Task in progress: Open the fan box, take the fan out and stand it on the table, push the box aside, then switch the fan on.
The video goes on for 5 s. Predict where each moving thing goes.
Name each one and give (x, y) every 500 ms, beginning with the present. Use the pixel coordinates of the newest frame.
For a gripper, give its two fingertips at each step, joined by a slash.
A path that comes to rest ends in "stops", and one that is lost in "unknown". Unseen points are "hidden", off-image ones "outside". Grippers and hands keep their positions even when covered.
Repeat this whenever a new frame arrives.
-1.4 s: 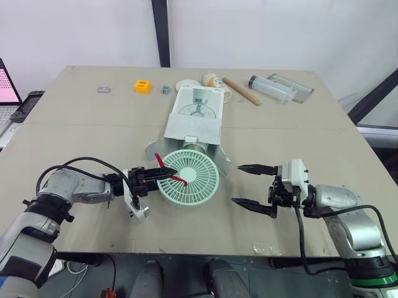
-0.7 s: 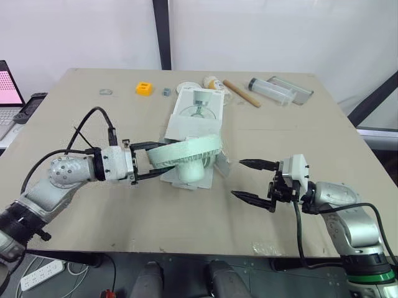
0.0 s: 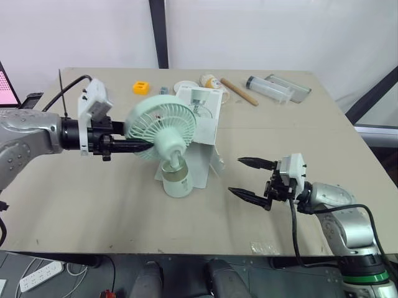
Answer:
mint green desk fan: (165, 140) (137, 127) (108, 114) (91, 106) stops
left gripper: (146, 129)/(154, 145) (117, 119)/(128, 129) (88, 108)/(102, 114) (71, 103)/(90, 107) (72, 108)/(98, 113) (71, 112)/(100, 119) (75, 118)/(103, 128) (106, 134)/(128, 149) (136, 150)/(154, 169) (161, 163)/(175, 186) (166, 164)/(180, 187)
right gripper: (238, 159)/(228, 188) (233, 157)/(223, 185) (229, 155)/(218, 182) (227, 153)/(215, 180) (227, 153)/(216, 180) (228, 148)/(216, 174) (228, 141)/(216, 166) (224, 141)/(211, 160) (221, 140)/(205, 154) (217, 141)/(202, 148) (215, 142)/(205, 149)

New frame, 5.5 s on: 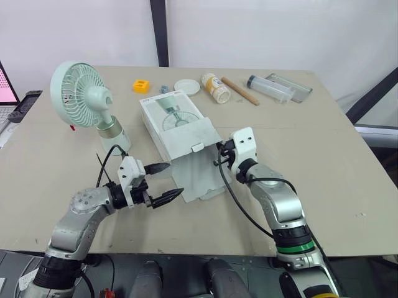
white cardboard fan box: (182, 141) (197, 142) (246, 144) (295, 149) (306, 149) stops
left gripper: (170, 165)/(184, 189) (172, 165)/(186, 189) (181, 163)/(192, 190) (194, 161)/(204, 189) (199, 160)/(208, 189) (202, 159)/(211, 189) (203, 158)/(212, 189) (190, 155)/(202, 182) (172, 151)/(188, 173) (155, 147)/(175, 165) (106, 145)/(133, 153)
right gripper: (213, 143)/(208, 150) (228, 147)/(224, 152) (275, 154)/(272, 157) (326, 160)/(323, 163) (338, 161)/(334, 164) (339, 162)/(335, 164) (347, 165)/(325, 166) (316, 161)/(294, 169) (277, 156)/(259, 173) (237, 151)/(224, 176) (225, 148)/(214, 174)

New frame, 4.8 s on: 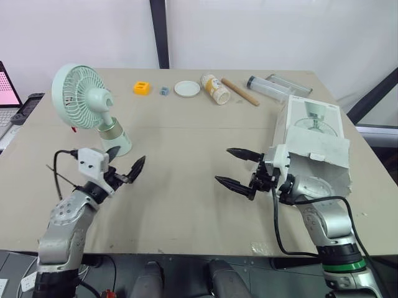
mint green desk fan: (90, 108) (90, 108) (90, 108) (90, 108) (90, 108) (90, 108) (91, 108) (93, 108) (149, 112) (191, 120) (197, 124)
left gripper: (120, 146)/(146, 156) (78, 143)/(108, 148) (61, 129)/(92, 133) (62, 116)/(94, 120) (62, 111)/(94, 115) (62, 109)/(93, 113) (66, 110)/(93, 113) (70, 112)/(92, 112) (125, 114)/(146, 118) (168, 119)/(188, 126) (174, 122)/(194, 130)
right gripper: (226, 150)/(215, 176) (225, 145)/(213, 171) (225, 143)/(212, 169) (225, 143)/(212, 168) (225, 143)/(212, 169) (226, 144)/(212, 169) (225, 142)/(211, 167) (225, 139)/(211, 165) (217, 136)/(201, 159) (215, 132)/(198, 147) (217, 132)/(203, 143)

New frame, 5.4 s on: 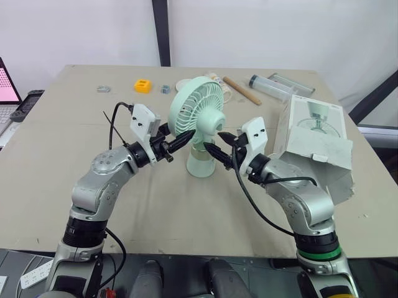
mint green desk fan: (198, 124) (198, 124) (198, 124) (198, 124) (198, 124) (185, 138) (176, 164) (177, 172) (180, 173) stops
left gripper: (175, 122)/(195, 130) (177, 121)/(197, 129) (177, 121)/(197, 129) (173, 126)/(191, 138) (164, 138)/(177, 160) (154, 152)/(165, 174) (165, 173)/(168, 186) (172, 189)/(172, 192) (176, 195)/(176, 198) (179, 197)/(179, 200) (180, 197)/(180, 201)
right gripper: (217, 133)/(203, 142) (214, 134)/(202, 141) (210, 134)/(203, 139) (210, 134)/(203, 138) (210, 134)/(203, 138) (201, 148)/(194, 156) (192, 170)/(188, 179) (192, 176)/(189, 186) (194, 177)/(190, 187) stops

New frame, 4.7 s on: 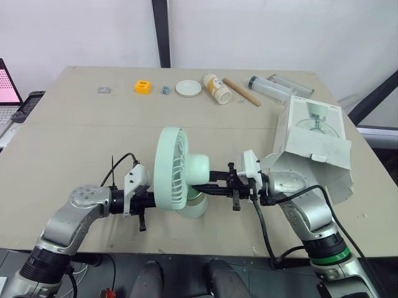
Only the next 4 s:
mint green desk fan: (181, 173) (182, 173) (183, 173) (185, 173) (187, 172) (191, 163) (193, 127) (183, 121) (188, 123)
left gripper: (180, 197)/(180, 201) (180, 197)/(180, 201) (180, 196)/(180, 199) (178, 193)/(178, 196) (167, 183)/(169, 189) (162, 177)/(167, 198) (160, 164)/(170, 189) (157, 161)/(168, 186) (154, 160)/(167, 184)
right gripper: (195, 176)/(192, 186) (195, 176)/(192, 187) (196, 176)/(193, 187) (197, 176)/(194, 187) (199, 176)/(195, 187) (202, 168)/(197, 178) (208, 133)/(202, 142) (197, 127)/(192, 134) (197, 125)/(192, 142)

